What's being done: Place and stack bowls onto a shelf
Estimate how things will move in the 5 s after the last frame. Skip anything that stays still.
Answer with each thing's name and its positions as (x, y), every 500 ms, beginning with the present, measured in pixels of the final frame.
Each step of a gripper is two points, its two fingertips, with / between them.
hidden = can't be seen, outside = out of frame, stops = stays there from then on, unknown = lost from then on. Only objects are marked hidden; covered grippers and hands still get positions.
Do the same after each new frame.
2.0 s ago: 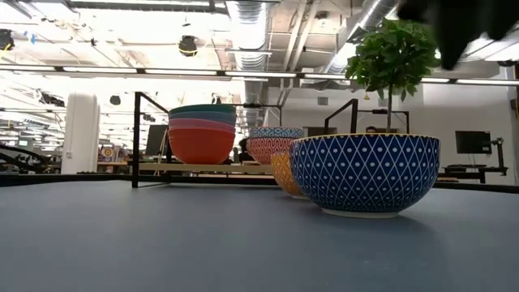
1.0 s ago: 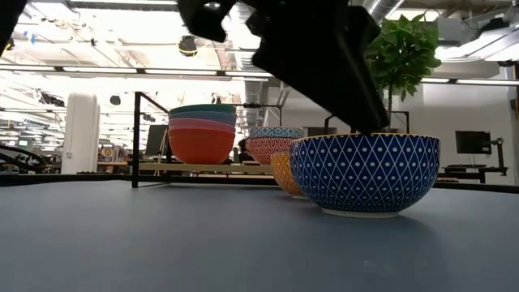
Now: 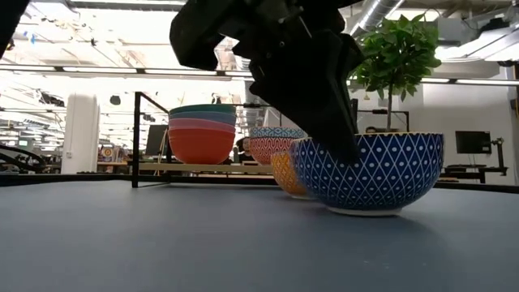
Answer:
dark blue patterned bowl: (367, 173) (323, 67) (274, 70) (278, 97) (282, 118) (276, 124) stops
robot's left gripper: (358, 152)/(358, 152) (312, 49)/(312, 49) (275, 46)/(275, 46) (287, 87)/(287, 87) (289, 108)/(289, 108) (283, 112)/(283, 112) (284, 112)/(284, 112) (284, 112)/(284, 112) (284, 112)/(287, 110) (287, 108)/(290, 106) (296, 35)/(296, 28)

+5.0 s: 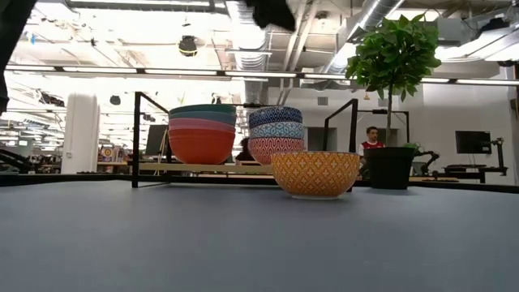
orange patterned bowl: (315, 174) (315, 174) (315, 174) (315, 174) (315, 174) (313, 174) (304, 144) (293, 67) (272, 49) (273, 82) (274, 94)
robot's left gripper: (296, 35)/(296, 28) (340, 7)/outside (328, 102)/(325, 101) (311, 146)/(307, 148) (315, 153)/(311, 157) (310, 166)/(310, 167) (296, 162)/(295, 162) (295, 64)/(295, 64) (271, 33)/(271, 33) (281, 80)/(281, 80) (278, 91)/(278, 91)

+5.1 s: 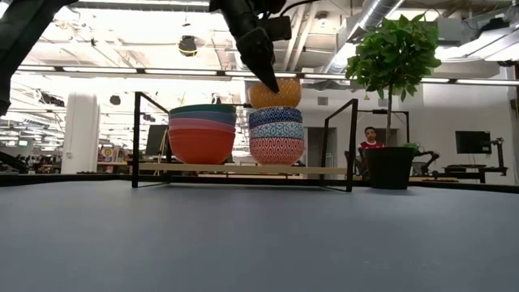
orange patterned bowl: (274, 95) (273, 97) (274, 113) stops
robot's left gripper: (278, 90)/(278, 90) (277, 90)/(277, 90) (278, 105)/(278, 105) (280, 104)/(280, 103) (278, 101)/(279, 97) (278, 68)/(278, 63) outside outside outside outside outside
robot's right gripper: outside outside outside outside outside outside/(425, 7) (313, 50)/(314, 49) (260, 70)/(260, 70) (297, 90)/(297, 90) (291, 114)/(291, 114) (293, 111)/(293, 111)

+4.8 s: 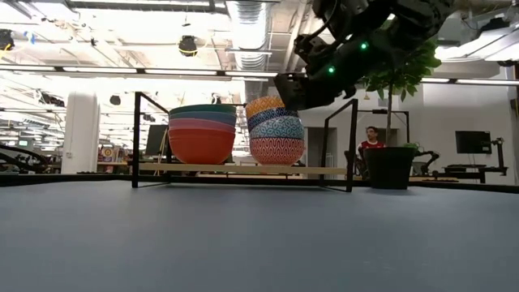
robot's left gripper: outside outside outside outside outside outside outside outside outside outside (93, 22)/outside
robot's right gripper: (291, 108)/(291, 108) (294, 114)/(294, 114) (296, 118)/(296, 118) (293, 134)/(293, 134) (286, 116)/(286, 116) outside outside outside outside/(408, 6) (406, 20)/(404, 29) (417, 32)/(413, 42)

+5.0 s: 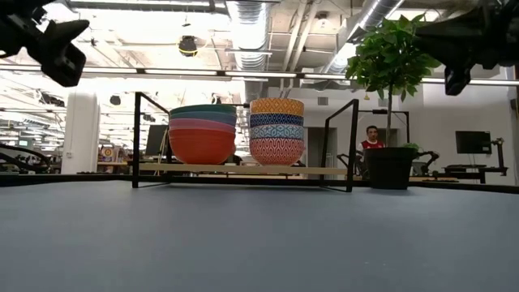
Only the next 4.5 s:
robot's left gripper: (93, 22)/outside (101, 43)/(81, 23) (100, 54)/(80, 37) stops
robot's right gripper: (417, 32)/(413, 42) (414, 45)/(411, 54) (414, 70)/(411, 76) (417, 98)/(414, 102) stops

